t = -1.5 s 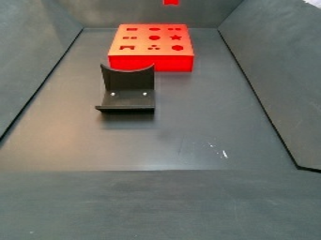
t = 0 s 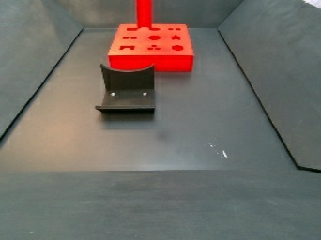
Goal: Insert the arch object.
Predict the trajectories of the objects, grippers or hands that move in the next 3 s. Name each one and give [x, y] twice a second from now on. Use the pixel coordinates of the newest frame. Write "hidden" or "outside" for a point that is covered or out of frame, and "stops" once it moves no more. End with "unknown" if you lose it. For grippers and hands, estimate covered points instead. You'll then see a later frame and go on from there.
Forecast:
red arch peg: [144, 14] [135, 16] [125, 19] [120, 21] [122, 22] [124, 23] [126, 25]

